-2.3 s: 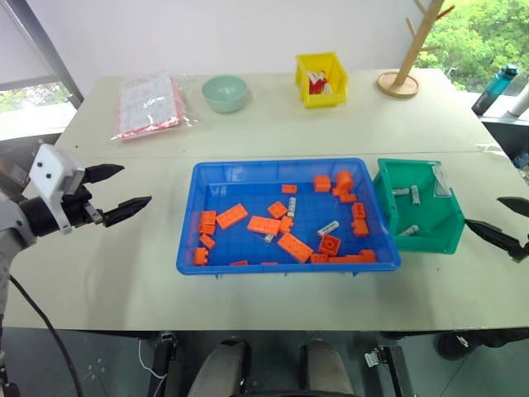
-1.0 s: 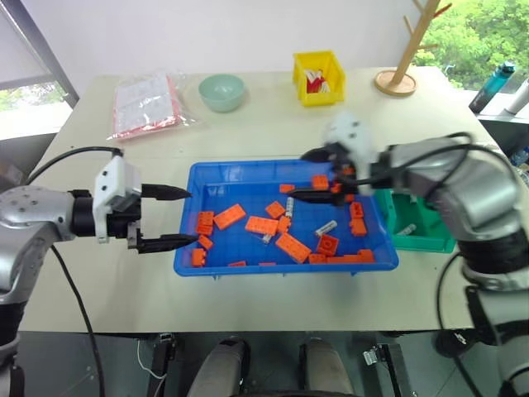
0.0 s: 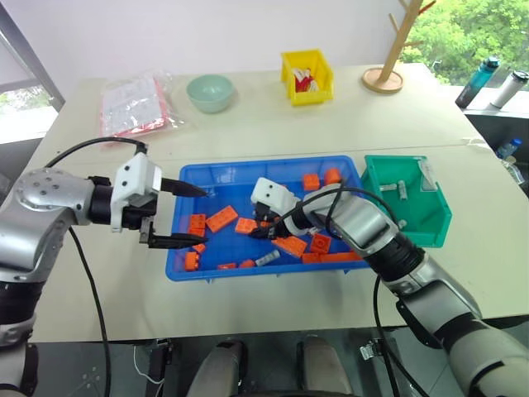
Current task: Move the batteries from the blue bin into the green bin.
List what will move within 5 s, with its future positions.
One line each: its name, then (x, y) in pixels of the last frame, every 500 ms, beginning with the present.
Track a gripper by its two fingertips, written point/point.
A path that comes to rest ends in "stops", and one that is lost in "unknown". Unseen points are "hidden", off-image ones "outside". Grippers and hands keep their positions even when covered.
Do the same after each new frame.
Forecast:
grey battery: (268, 258) (259, 250) (255, 248) (251, 246) (262, 223) (277, 196) (292, 168) (388, 202) (402, 221) (393, 220) (393, 219)
grey battery: hidden hidden hidden hidden hidden hidden (290, 201) (291, 201) (292, 201) (286, 200) (278, 196)
long orange brick: (251, 227) (240, 219) (226, 209) (212, 199) (213, 199) (216, 199) (218, 199) (219, 199) (220, 199) (214, 200) (213, 200)
left gripper: (207, 194)/(208, 240) (208, 192)/(209, 237) (209, 190)/(211, 235) (210, 188)/(212, 232) (212, 187)/(216, 232) (213, 186)/(217, 231) (213, 185)/(219, 230) (216, 180)/(222, 223) (217, 176)/(223, 219) (212, 181)/(220, 225) (207, 179)/(217, 224)
right gripper: (255, 217)/(248, 235) (257, 215)/(254, 238) (259, 213)/(262, 241) (261, 212)/(270, 244) (268, 203)/(275, 228) (281, 183)/(282, 200) (293, 163)/(289, 173) (402, 169)/(384, 186) (319, 174)/(315, 199) (285, 200)/(293, 220) (277, 193)/(288, 211)

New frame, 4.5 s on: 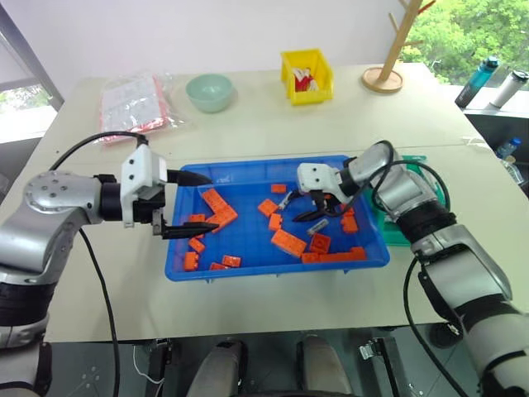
grey battery: (393, 220) (393, 219) hidden hidden (398, 220) (401, 222) (404, 224) (405, 214) (406, 207) (410, 209) (409, 211)
grey battery: (286, 200) (278, 196) (276, 196) (277, 197) (303, 178) (376, 195) hidden hidden hidden hidden hidden
grey battery: (317, 227) (317, 227) (316, 227) (314, 226) (318, 226) (322, 227) (324, 228) (326, 232) stops
left gripper: (212, 181)/(220, 225) (207, 179)/(217, 224) (206, 176)/(216, 221) (205, 172)/(216, 217) (213, 173)/(224, 217) (223, 179)/(232, 220) (225, 178)/(233, 219) (221, 175)/(232, 217) (218, 172)/(230, 215) (218, 169)/(229, 212) (219, 166)/(229, 208)
right gripper: (285, 200)/(293, 220) (277, 193)/(288, 211) (274, 192)/(281, 210) (273, 192)/(277, 206) (302, 174)/(300, 183) (386, 177)/(368, 192) (358, 190)/(351, 215) (317, 196)/(324, 223) (321, 200)/(330, 225) (327, 208)/(337, 233) (327, 210)/(337, 236)

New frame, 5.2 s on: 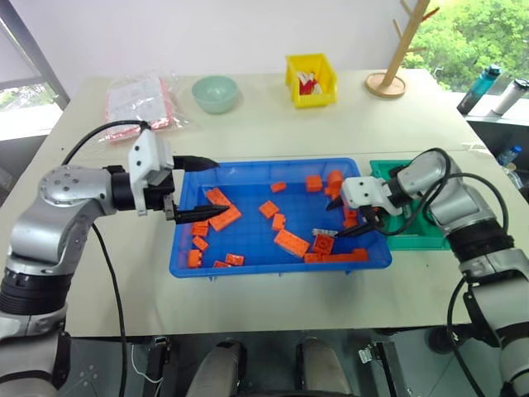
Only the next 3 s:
grey battery: (325, 232) (327, 233) (327, 233) (325, 232) (358, 144) (420, 206) (402, 213)
long orange brick: (292, 243) (283, 240) stops
square orange brick: (323, 244) (313, 247) stops
left gripper: (220, 165)/(230, 207) (219, 159)/(231, 201) (220, 157)/(231, 200) (221, 156)/(231, 198) (210, 163)/(222, 203) (198, 156)/(212, 194) (179, 154)/(197, 189)
right gripper: (326, 209)/(335, 236) (314, 227)/(322, 254) (313, 221)/(322, 247) (317, 227)/(317, 237) (356, 141)/(350, 150) (431, 183)/(415, 191) (436, 188)/(417, 217)

